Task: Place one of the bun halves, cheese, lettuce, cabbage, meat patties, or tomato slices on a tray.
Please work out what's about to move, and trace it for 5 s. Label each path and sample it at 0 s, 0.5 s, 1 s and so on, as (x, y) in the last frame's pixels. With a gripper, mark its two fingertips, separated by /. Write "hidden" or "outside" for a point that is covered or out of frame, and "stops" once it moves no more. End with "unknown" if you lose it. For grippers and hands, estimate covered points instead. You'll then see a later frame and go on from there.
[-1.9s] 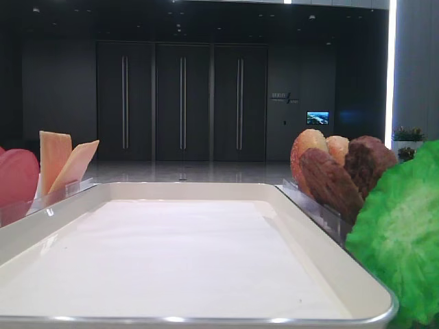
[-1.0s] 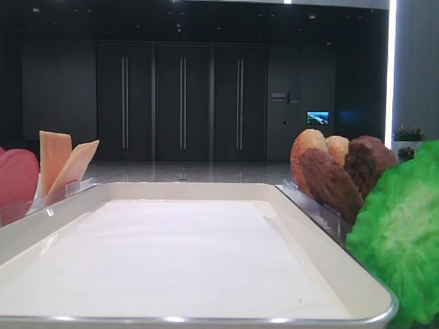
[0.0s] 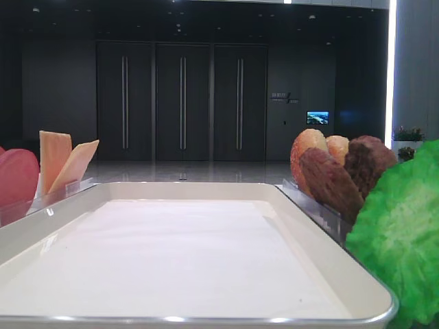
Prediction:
toasted bun half: hidden hidden hidden hidden hidden hidden hidden hidden hidden (3, 112) (39, 122)
black robot gripper: outside outside outside outside outside outside outside outside outside (1, 80)/(0, 81) (48, 93)/(19, 91)

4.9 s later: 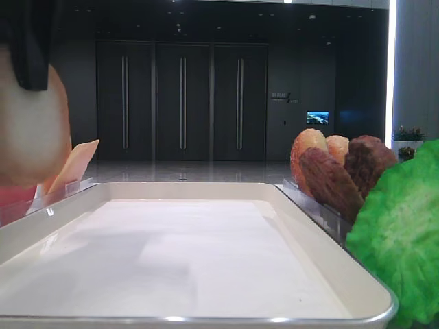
toasted bun half: (26, 119) (79, 130) (128, 156) (176, 181) (187, 187) (189, 190) (188, 203) (175, 217) (162, 230) (152, 241) (152, 241)
black robot gripper: (34, 89)/(7, 88) (90, 107)/(57, 101) (134, 131)/(102, 128) (178, 155)/(148, 155) (188, 161)/(158, 162) (190, 164)/(160, 166) (187, 163)/(153, 167) (171, 116)/(118, 126) (155, 69)/(82, 86) (142, 31)/(54, 54) outside

